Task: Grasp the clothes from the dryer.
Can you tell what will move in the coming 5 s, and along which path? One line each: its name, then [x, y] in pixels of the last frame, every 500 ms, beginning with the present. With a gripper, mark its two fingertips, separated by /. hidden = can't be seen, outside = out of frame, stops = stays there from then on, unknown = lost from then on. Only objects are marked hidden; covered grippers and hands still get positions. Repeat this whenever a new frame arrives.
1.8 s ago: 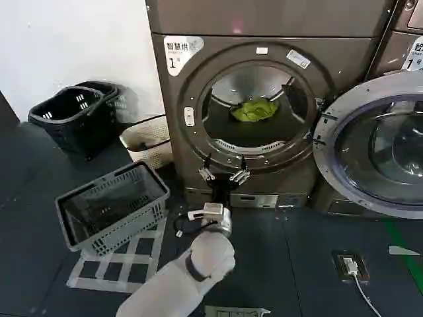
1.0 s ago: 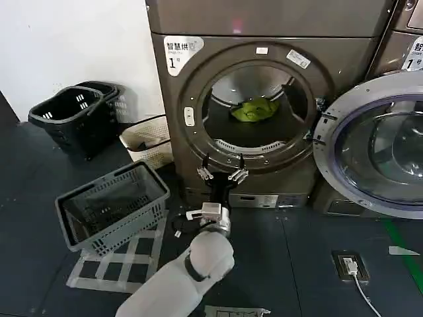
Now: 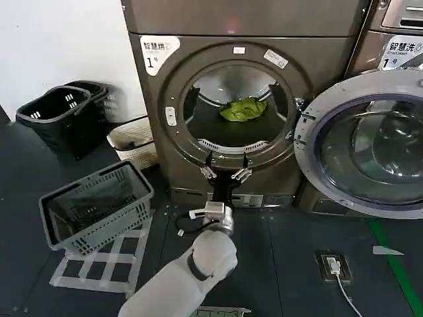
green cloth: [243, 110] [236, 110] [229, 110] [221, 109] [216, 109] [214, 110] [212, 113] [212, 119] [211, 123] [211, 127] [210, 133]
black two-finger gripper: [211, 151]/[245, 153] [209, 150]/[242, 151] [206, 148]/[239, 148] [204, 147]/[237, 147] [204, 147]/[237, 147] [203, 147]/[236, 147] [201, 146]/[235, 146] [197, 145]/[231, 144] [193, 144]/[227, 143] stops

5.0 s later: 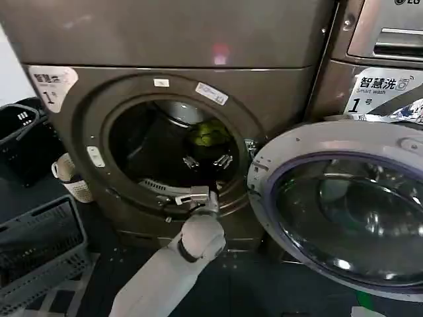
green cloth: [210, 133] [210, 140] [206, 147] hidden hidden hidden hidden hidden hidden hidden hidden
black two-finger gripper: [192, 142]/[226, 141] [190, 142]/[223, 141] [188, 141]/[221, 140] [188, 143]/[221, 142] [188, 145]/[221, 144] [188, 147]/[221, 145] [187, 145]/[219, 145] [188, 136]/[217, 135] [188, 129]/[214, 129] [187, 125]/[211, 126] [184, 125]/[206, 127]

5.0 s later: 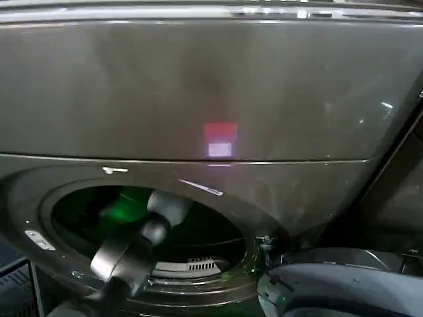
black two-finger gripper: [184, 125]/[206, 127] [181, 128]/[202, 129] [179, 132]/[200, 133] [178, 137]/[198, 139] [182, 139]/[194, 140] [186, 139]/[190, 140] [186, 135]/[190, 136] [187, 133]/[190, 133] stops

